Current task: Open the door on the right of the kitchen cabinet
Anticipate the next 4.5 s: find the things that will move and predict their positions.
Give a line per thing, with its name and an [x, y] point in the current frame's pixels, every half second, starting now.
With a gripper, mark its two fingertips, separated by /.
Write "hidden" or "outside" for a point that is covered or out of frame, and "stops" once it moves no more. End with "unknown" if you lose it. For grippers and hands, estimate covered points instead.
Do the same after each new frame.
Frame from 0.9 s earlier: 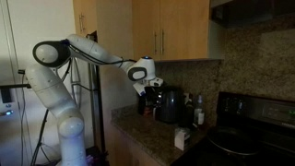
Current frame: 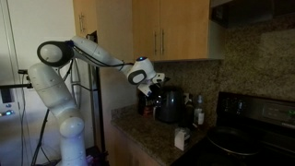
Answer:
gripper: [165, 101]/[158, 97] [169, 93]/[162, 90] [167, 83]/[159, 82] [158, 56]/[149, 56] [149, 44]/[140, 43] [148, 51]/[140, 52] [153, 46]/[145, 47] [157, 35]/[151, 36] [163, 38]/[157, 39] [163, 46]/[157, 47]

